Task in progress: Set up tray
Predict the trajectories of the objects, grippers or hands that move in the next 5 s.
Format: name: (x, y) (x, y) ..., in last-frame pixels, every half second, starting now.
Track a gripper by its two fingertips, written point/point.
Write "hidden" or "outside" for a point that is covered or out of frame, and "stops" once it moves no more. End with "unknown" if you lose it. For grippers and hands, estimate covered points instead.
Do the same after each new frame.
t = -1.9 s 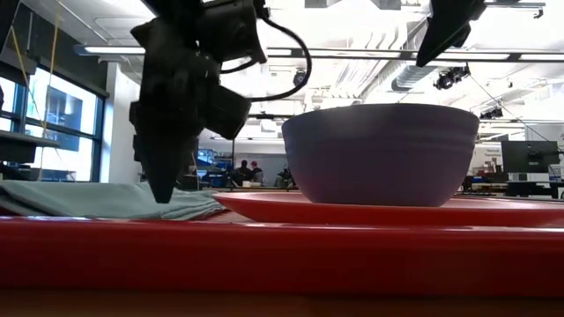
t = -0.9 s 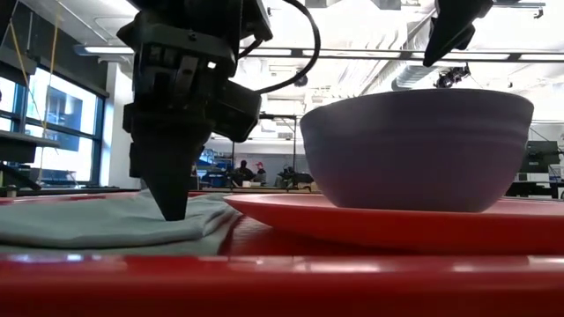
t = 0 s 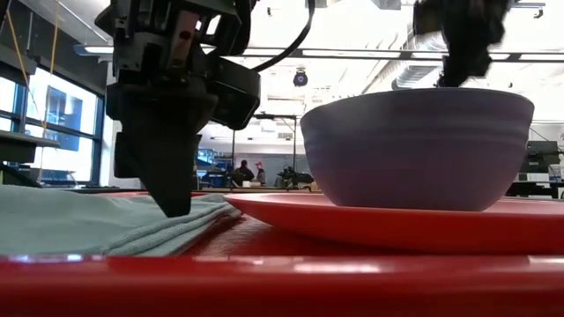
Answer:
red plate: (412, 223) (412, 223) (416, 223) (419, 224) (424, 227) (428, 228) (432, 229) (435, 230) (423, 230) (415, 232) (428, 236)
purple bowl: (416, 147) (416, 147) (420, 147) (431, 146) (446, 143) (458, 140) (468, 137) (478, 134) (467, 133) (461, 132) (473, 132)
light green folded napkin: (99, 222) (99, 222) (99, 222) (98, 223) (97, 225) (97, 226) (97, 226) (97, 226) (95, 227) (99, 231) (129, 245)
robot's left gripper: (177, 217)/(181, 211) (205, 210)/(210, 203) (186, 186)/(191, 176) (192, 130)/(196, 120) (173, 118)/(178, 109) (177, 117)/(181, 107) (182, 120)/(186, 110) (156, 152)/(157, 146) (147, 197)/(146, 192) (177, 213)/(179, 211) (212, 216)/(217, 212)
robot's right gripper: (446, 95)/(446, 100) (452, 150)/(454, 167) (486, 166)/(483, 182) (480, 201)/(478, 215) (494, 211)/(493, 215) (518, 217)/(518, 220) (521, 217)/(522, 219) (527, 201)/(534, 219) (497, 138)/(505, 164) (501, 122)/(509, 147) (503, 124)/(511, 148)

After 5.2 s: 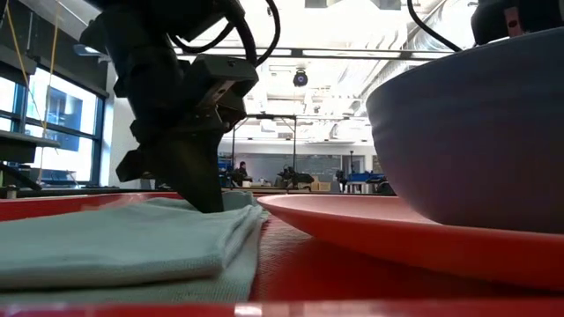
spoon with mint green handle: hidden hidden hidden hidden hidden hidden hidden hidden (231, 171) (186, 139) (141, 108)
robot's left gripper: (213, 215)/(219, 211) (211, 215)/(218, 211) (202, 197)/(209, 191) (239, 131)/(244, 127) (261, 124)/(265, 122) (257, 169)/(267, 164) (257, 201)/(274, 196) (252, 205)/(256, 204) (244, 165)/(248, 165) (244, 97)/(250, 95) (162, 87)/(174, 87)
robot's right gripper: (499, 125)/(507, 150) (495, 127)/(503, 151) (491, 125)/(499, 149) (438, 69)/(441, 92) (417, 12)/(416, 33) (412, 16)/(413, 35) (414, 29)/(416, 49) (425, 50)/(429, 70) (427, 47)/(430, 68) outside/(433, 6) outside/(448, 1)

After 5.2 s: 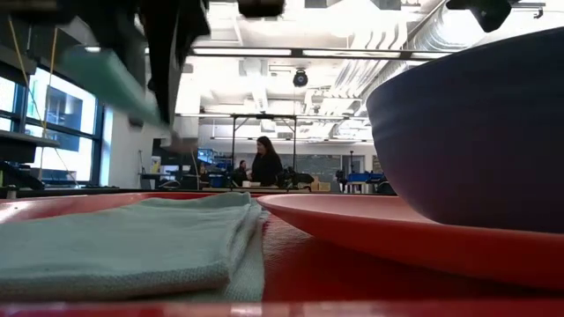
spoon with mint green handle: (123, 95) (89, 152) (75, 199) (78, 227) stops
robot's left gripper: (152, 122)/(167, 121) (115, 189)/(135, 190) (87, 206)/(109, 207) (73, 220)/(130, 221) (74, 125)/(128, 128) outside outside outside outside outside outside
robot's right gripper: outside/(448, 3) outside/(462, 5) outside/(462, 6) outside/(463, 7) outside/(464, 9) outside/(464, 12) outside/(464, 13) (473, 1)/(466, 20) (455, 9)/(451, 24) (443, 9)/(441, 22) (440, 13)/(439, 28)

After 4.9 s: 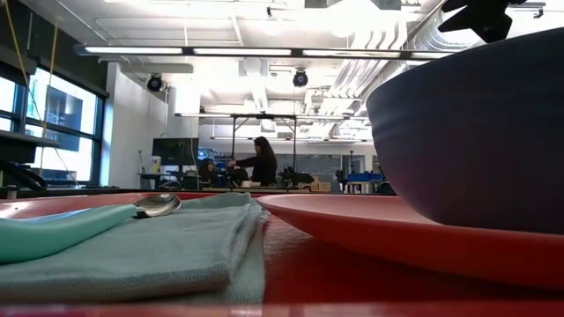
robot's right gripper: (440, 13)/(439, 28) (440, 14)/(438, 29) (441, 18)/(439, 32) (438, 24)/(437, 36) (438, 24)/(437, 37) (435, 28)/(434, 39) (433, 31)/(433, 40) (434, 30)/(433, 40) (436, 28)/(434, 39) (443, 30)/(439, 41) (446, 32)/(441, 42)

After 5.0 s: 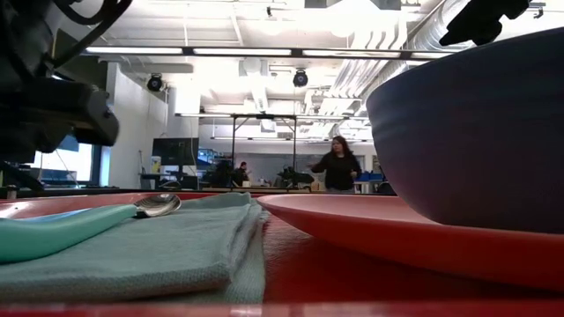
knife with black handle: hidden hidden (219, 92) (189, 112) (140, 144) (103, 192) (101, 231) (106, 231) (98, 239) stops
robot's left gripper: outside outside (178, 73)/(193, 68) (164, 163)/(188, 159) (97, 173)/(126, 171) (102, 208)/(135, 206) (120, 225)/(164, 220) (101, 223)/(160, 216) (121, 197)/(180, 189) (204, 76)/(235, 67) (229, 89)/(240, 87)
robot's right gripper: (446, 32)/(441, 42) (443, 34)/(439, 43) (443, 32)/(439, 42) (452, 25)/(447, 38) (452, 41)/(449, 53) (450, 48)/(447, 60) (450, 48)/(447, 60) (450, 48)/(447, 60) (454, 46)/(450, 59) (526, 114)/(533, 122) (468, 110)/(479, 122)

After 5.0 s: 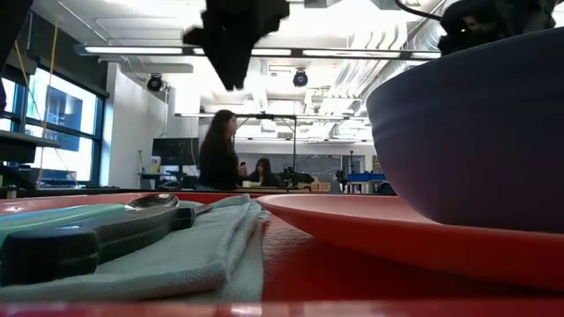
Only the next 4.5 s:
red tray: (282, 262) (282, 262) (282, 262) (282, 262) (282, 257) (282, 246) (281, 222) (279, 214) stops
red plate: (434, 238) (434, 238) (434, 238) (433, 237) (425, 232) (393, 217) (321, 201) (316, 198) stops
purple bowl: (478, 132) (478, 132) (478, 132) (477, 132) (468, 135) (423, 143) (328, 156) (323, 163) (318, 166) (318, 166)
light green folded napkin: (141, 250) (141, 250) (141, 250) (141, 249) (141, 241) (125, 216) (98, 199) (131, 196) (150, 195) (150, 195)
spoon with mint green handle: (74, 224) (74, 224) (74, 224) (74, 223) (76, 219) (74, 208) (78, 198) (119, 195) (141, 194) (141, 194)
knife with black handle: (101, 239) (101, 239) (101, 239) (102, 238) (105, 232) (105, 214) (115, 200) (145, 196) (166, 195) (166, 195)
robot's left gripper: (229, 89)/(240, 87) (230, 145)/(230, 139) (216, 175)/(212, 169) (218, 192)/(216, 189) (211, 212)/(208, 211) (194, 207)/(188, 209) (187, 202)/(184, 204) (198, 198)/(194, 202) (212, 186)/(209, 190) (195, 170)/(194, 172)
robot's right gripper: (468, 110)/(479, 122) (476, 91)/(491, 106) (485, 85)/(498, 102) (519, 94)/(526, 110) (535, 90)/(543, 106) (525, 86)/(536, 102) (523, 81)/(535, 98) (524, 80)/(537, 97) (543, 74)/(556, 92) outside

